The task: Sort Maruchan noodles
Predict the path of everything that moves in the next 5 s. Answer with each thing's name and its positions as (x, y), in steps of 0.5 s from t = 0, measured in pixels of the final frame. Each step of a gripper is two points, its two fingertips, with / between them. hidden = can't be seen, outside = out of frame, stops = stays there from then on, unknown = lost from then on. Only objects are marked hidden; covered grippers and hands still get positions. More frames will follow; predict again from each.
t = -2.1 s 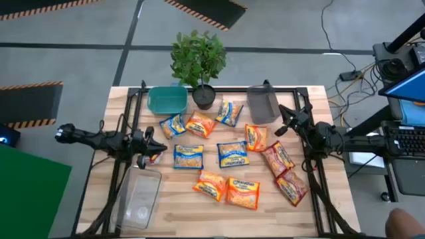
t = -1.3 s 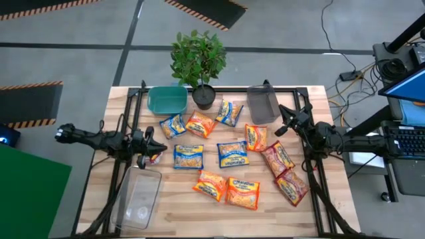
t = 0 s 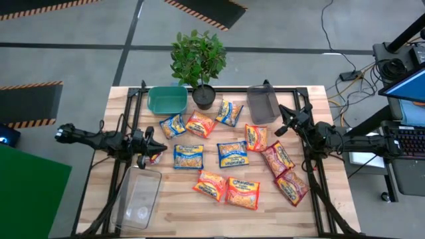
robot's left gripper: (167, 148)/(167, 148) (167, 147)/(167, 147) (160, 138)/(160, 138) (166, 138)/(166, 138) (173, 132)/(173, 132) (214, 132)/(214, 132) (221, 153)/(221, 153) (223, 155)/(223, 155) (223, 156)/(223, 156) (221, 157)/(221, 157) (220, 156)/(220, 156)
robot's right gripper: (275, 108)/(275, 108) (275, 108)/(275, 108) (275, 108)/(275, 108) (282, 101)/(282, 101) (272, 101)/(272, 101) (262, 117)/(262, 117) (260, 133)/(260, 133) (250, 133)/(251, 131) (244, 134)/(246, 131) (244, 155)/(249, 152) (239, 156)/(247, 152)

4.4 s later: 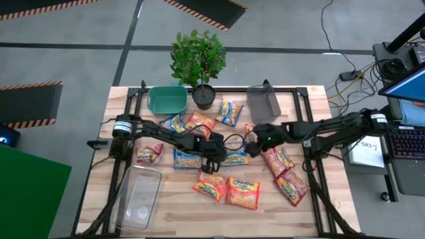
blue noodle packet: (233, 154) (233, 153) (232, 152) (230, 151) (226, 143) (209, 137) (178, 146) (162, 158) (157, 169) (153, 180) (152, 182)
robot's left gripper: (221, 157)/(221, 157) (220, 156)/(220, 156) (220, 156)/(220, 156) (217, 155)/(217, 155) (210, 145)/(210, 145) (195, 128)/(195, 128) (175, 121)/(175, 121) (174, 119)/(174, 119) (175, 119)/(175, 119) (175, 120)/(175, 120) (180, 130)/(180, 130)
robot's right gripper: (244, 152)/(249, 150) (240, 156)/(248, 152) (231, 156)/(237, 153) (231, 153)/(232, 152) (232, 143)/(232, 143) (215, 139)/(215, 139) (183, 147)/(183, 147) (167, 162)/(167, 162) (160, 174)/(159, 171) (160, 176)/(159, 169) (190, 168)/(188, 163)

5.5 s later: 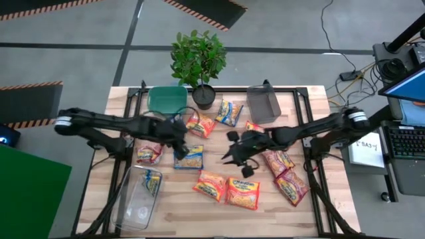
blue noodle packet: (173, 126) (173, 126) hidden hidden hidden hidden hidden hidden (196, 147) stops
robot's left gripper: (185, 143)/(185, 143) (185, 141)/(185, 141) (184, 137)/(186, 140) (180, 129)/(187, 135) (180, 128)/(187, 135) (180, 129)/(185, 134) (181, 130)/(182, 131) (183, 127)/(183, 127) (193, 135)/(193, 135) (190, 155)/(191, 162) (186, 148)/(186, 162)
robot's right gripper: (223, 163)/(222, 160) (237, 156)/(236, 152) (243, 153)/(242, 149) (241, 150)/(240, 146) stops

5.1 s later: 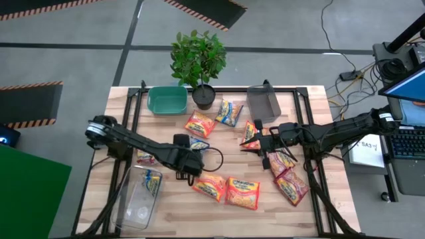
blue noodle packet: (196, 146) (195, 146) (194, 145) (199, 147) hidden (137, 211) (130, 214) (131, 214) hidden hidden (133, 216)
robot's left gripper: (187, 148)/(188, 161) (188, 144)/(189, 155) (189, 148)/(189, 148) (191, 145)/(191, 146) (175, 185)/(175, 185) (136, 214)/(136, 214) (129, 209)/(129, 209) (121, 214)/(121, 214) (125, 211)/(125, 211) (131, 214)/(131, 214) (128, 212)/(130, 218)

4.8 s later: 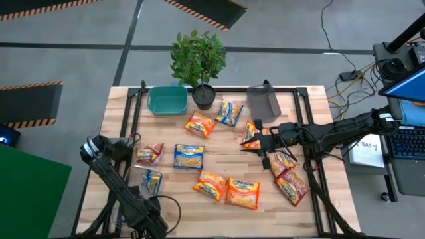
orange noodle packet: (201, 124) (201, 124) (201, 124) (201, 124) (201, 124) (201, 124) (201, 124) (201, 125) (202, 127) (212, 140) (217, 146)
robot's left gripper: (129, 214)/(129, 217) (128, 218)/(130, 225) (193, 188)/(193, 192) (192, 152)/(192, 152) (194, 133)/(194, 133) (194, 115)/(194, 115) (194, 116)/(194, 116) (191, 119)/(191, 119) (191, 119)/(191, 119) (197, 136)/(197, 136) (207, 143)/(207, 143)
robot's right gripper: (240, 150)/(240, 146) (240, 150)/(240, 146) (240, 150)/(240, 146) (240, 144)/(240, 143) (242, 134)/(242, 134) (229, 122)/(229, 122) (211, 118)/(211, 118) (202, 117)/(202, 117) (204, 126)/(204, 126) (216, 146)/(216, 146) (231, 148)/(231, 148)

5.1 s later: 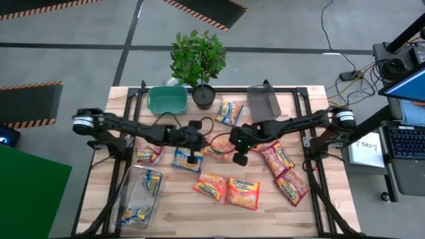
orange noodle packet: (218, 146) (218, 145) (217, 145) (216, 145) (215, 144) (215, 144) (214, 143) (213, 143) (212, 142) hidden (261, 97)
orange noodle packet: (255, 137) (255, 137) (255, 136) (255, 136) (254, 136) (254, 136) (252, 136) (250, 136) (247, 136) stops
robot's right gripper: (235, 149)/(235, 149) (238, 149)/(238, 149) (234, 150)/(238, 146) (230, 150)/(238, 145) (229, 149)/(237, 144) (226, 145)/(235, 140) (214, 146)/(221, 143) (208, 144)/(212, 142) (213, 141)/(213, 141) (239, 114)/(239, 114) (261, 93)/(261, 93)

